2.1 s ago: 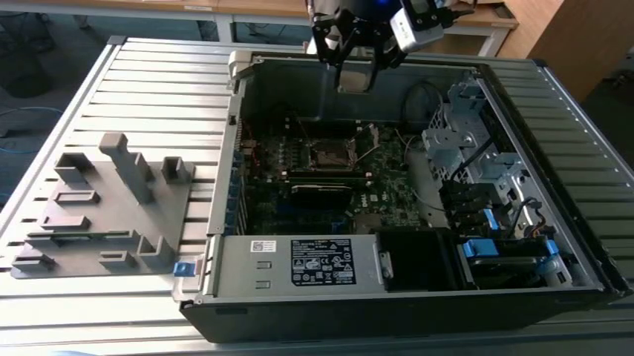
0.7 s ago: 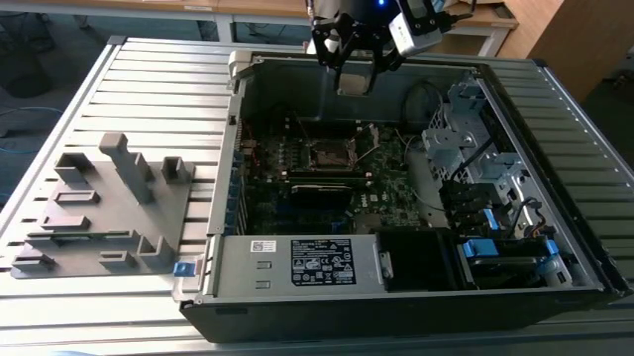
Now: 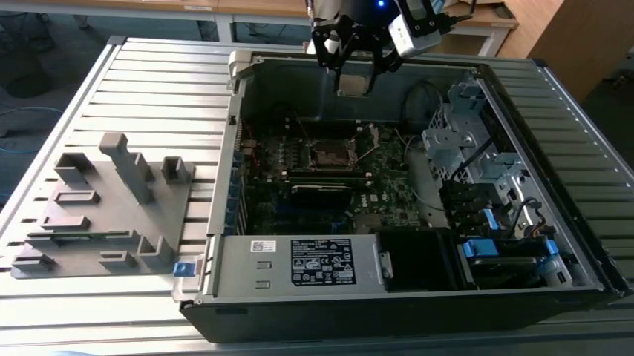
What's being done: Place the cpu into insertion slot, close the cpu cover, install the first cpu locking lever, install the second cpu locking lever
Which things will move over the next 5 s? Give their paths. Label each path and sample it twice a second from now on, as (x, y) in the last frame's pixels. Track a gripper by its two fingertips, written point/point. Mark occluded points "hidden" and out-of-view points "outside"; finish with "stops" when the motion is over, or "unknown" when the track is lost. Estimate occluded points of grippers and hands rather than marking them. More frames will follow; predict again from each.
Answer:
square silver CPU: (353, 86) (353, 87) (352, 88) (352, 90) (351, 92) (351, 95) (350, 97) stops
gripper: (366, 93)/(339, 93) (366, 93)/(339, 93) (366, 96)/(338, 95) (365, 98)/(338, 98) (365, 99)/(338, 98) (365, 101)/(338, 101) (364, 104)/(337, 103) stops

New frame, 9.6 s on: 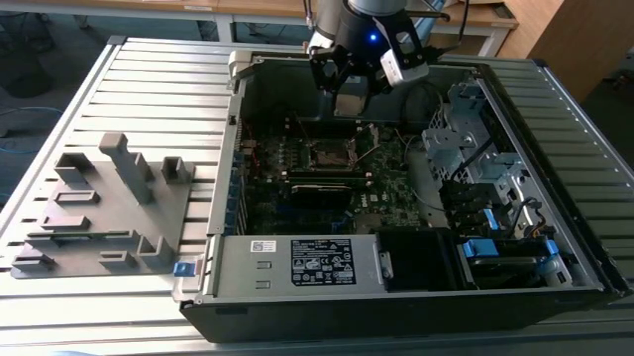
square silver CPU: (348, 106) (348, 107) (348, 107) (348, 108) (348, 108) (348, 109) (347, 110) (347, 112) (347, 113) (345, 115) (342, 117)

